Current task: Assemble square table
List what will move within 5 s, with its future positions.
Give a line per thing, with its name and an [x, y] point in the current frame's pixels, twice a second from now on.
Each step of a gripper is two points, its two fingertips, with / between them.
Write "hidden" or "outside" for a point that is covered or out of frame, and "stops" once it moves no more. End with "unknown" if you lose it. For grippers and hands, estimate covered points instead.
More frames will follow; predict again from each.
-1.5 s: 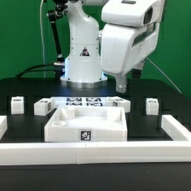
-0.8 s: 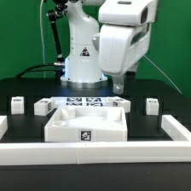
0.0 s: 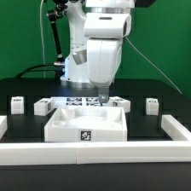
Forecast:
white square tabletop: [89, 123] [89, 123] [89, 123] [89, 123] [89, 123] [88, 123] [85, 123] [88, 125] [94, 126] [112, 128] [134, 132]
gripper: [105, 100]/[109, 91] [97, 105]/[100, 97] [96, 107]/[99, 98] [96, 115]/[100, 106] [97, 120]/[100, 111] [98, 117]/[99, 114] [98, 116]/[98, 115] [96, 116]/[96, 115] [99, 117]/[99, 116] [114, 120]/[114, 119] [134, 122]/[133, 122]

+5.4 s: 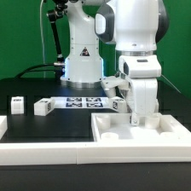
gripper: [134, 123]/[133, 122] [136, 120]/[131, 113] [135, 103]/[135, 97] [134, 102]/[134, 97] [132, 101]/[147, 97] [131, 101]/[153, 97] [134, 99]/[161, 97] [138, 99]/[165, 98] [141, 102]/[167, 102] [138, 101]/[165, 100] [138, 101]/[164, 100]

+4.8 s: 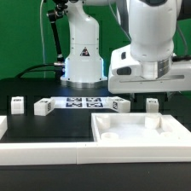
white table leg: [152, 106] hidden hidden hidden hidden hidden [150, 97] [149, 91] [147, 83] [147, 84] [151, 88]
gripper: [138, 101]/[164, 100] [139, 102]/[165, 101] [140, 107]/[166, 106] [141, 109]/[166, 108] [148, 109]/[159, 109] [147, 108]/[158, 108] [145, 95]/[157, 94] [145, 101]/[157, 99] [140, 80]/[154, 78] [140, 80]/[154, 78] [142, 78]/[157, 76]

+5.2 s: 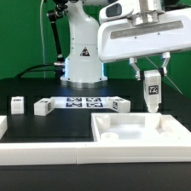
white table leg: [152, 90] [153, 91] [155, 91] [155, 94] [156, 97] [162, 101] [170, 105] [171, 108] [173, 112] [173, 114] [173, 115]
gripper: [144, 79]/[159, 77] [146, 79]/[161, 77] [147, 78]/[162, 77] [149, 77]/[164, 76] [151, 84]/[166, 83] [156, 87]/[171, 85] [163, 90]/[177, 89] [165, 93]/[179, 92] [167, 98]/[181, 96] [167, 102]/[180, 100] [167, 102]/[181, 101]

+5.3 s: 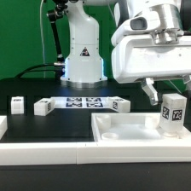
gripper: [164, 103]/[184, 101] [159, 103]/[189, 100] [156, 99]/[187, 96] [158, 100]/[188, 95] [157, 104]/[187, 96] [158, 105]/[187, 97] [155, 108]/[186, 100] [159, 111]/[185, 104] [165, 109]/[179, 106] [164, 108]/[181, 106] [161, 107]/[178, 107]

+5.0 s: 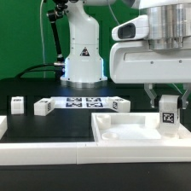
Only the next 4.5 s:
gripper: [161, 107]/[178, 107] [160, 106]/[174, 109] [162, 105]/[172, 109] [174, 103]/[179, 108] [173, 102]/[180, 109] [162, 102]/[186, 111] [156, 103]/[189, 107] [156, 105]/outside [156, 106]/[187, 103] [163, 106]/[179, 104]

